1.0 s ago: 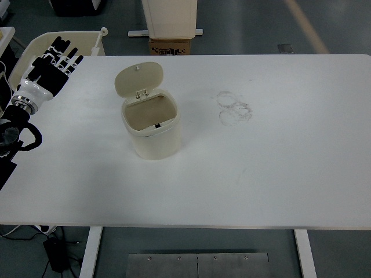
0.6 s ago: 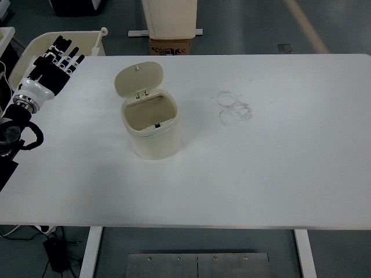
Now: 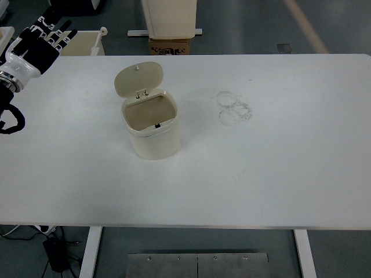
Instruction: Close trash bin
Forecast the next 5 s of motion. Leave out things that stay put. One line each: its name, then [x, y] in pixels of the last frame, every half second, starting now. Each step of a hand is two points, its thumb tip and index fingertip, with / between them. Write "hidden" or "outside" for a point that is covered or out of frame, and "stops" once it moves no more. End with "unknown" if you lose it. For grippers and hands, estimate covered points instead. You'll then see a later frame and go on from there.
cream trash bin lid: [139, 79] [139, 79] [139, 79] [139, 79] [139, 79] [140, 83] [146, 96] [148, 103] [149, 108] stops
black and white robot hand: [38, 32]/[53, 8] [46, 7]/[65, 0] [94, 15]/[99, 4] [110, 48]/[121, 13] [117, 82]/[134, 38] [129, 105]/[151, 62] [139, 125]/[165, 81] [148, 133]/[175, 89] [149, 142]/[176, 99] [147, 147]/[174, 106] [146, 97]/[169, 50]

